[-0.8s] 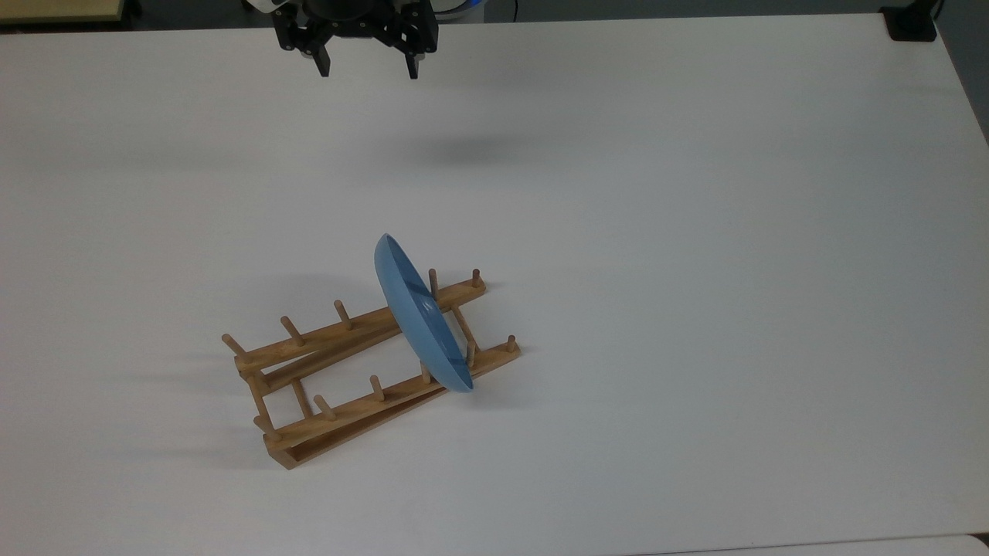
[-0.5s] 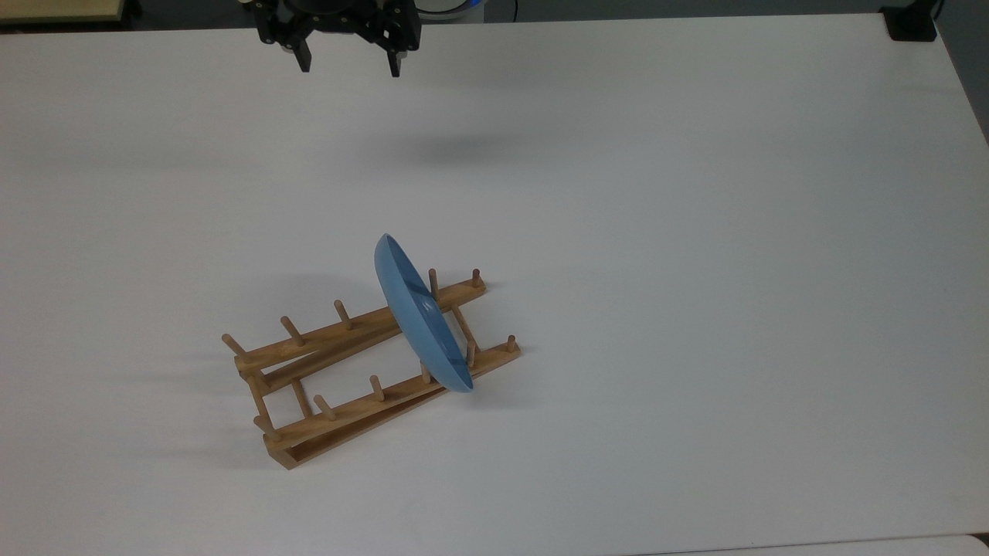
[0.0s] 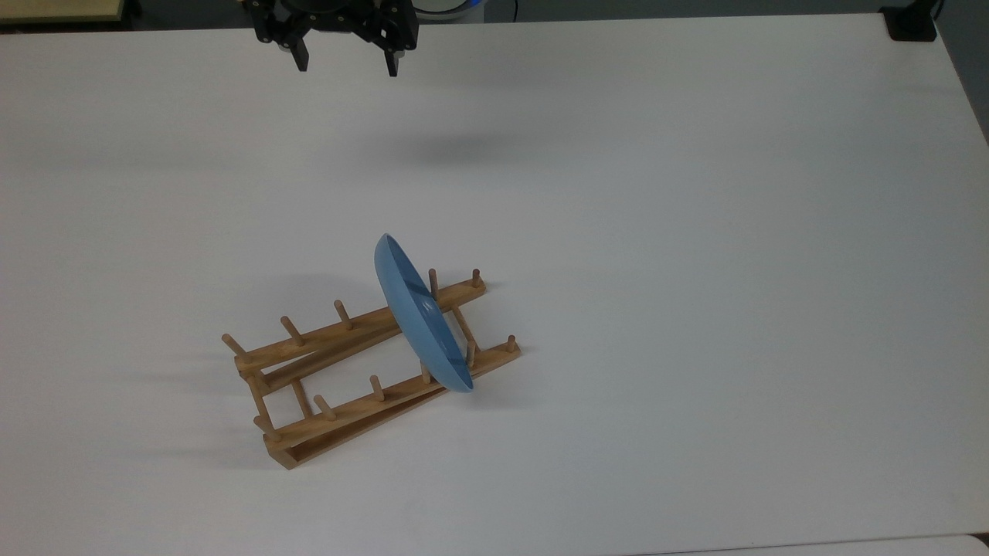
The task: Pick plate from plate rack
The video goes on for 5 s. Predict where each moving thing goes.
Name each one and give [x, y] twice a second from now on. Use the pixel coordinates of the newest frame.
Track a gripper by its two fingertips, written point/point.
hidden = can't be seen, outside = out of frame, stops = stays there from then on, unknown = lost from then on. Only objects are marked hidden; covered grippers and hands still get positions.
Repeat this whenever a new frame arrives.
blue plate: [422, 314] [422, 314] [422, 314] [422, 314] [418, 314] [417, 314] [416, 303] [440, 270] [425, 190] [370, 177] [340, 182]
gripper: [307, 65]/[390, 70] [287, 89]/[374, 94] [323, 177]/[407, 180] [371, 267]/[433, 270] [369, 282]/[398, 283] [377, 283]/[385, 283] [372, 280]/[378, 280] [366, 232]/[373, 233] [329, 163]/[335, 162] [273, 136]/[278, 134] [265, 203]/[269, 202]

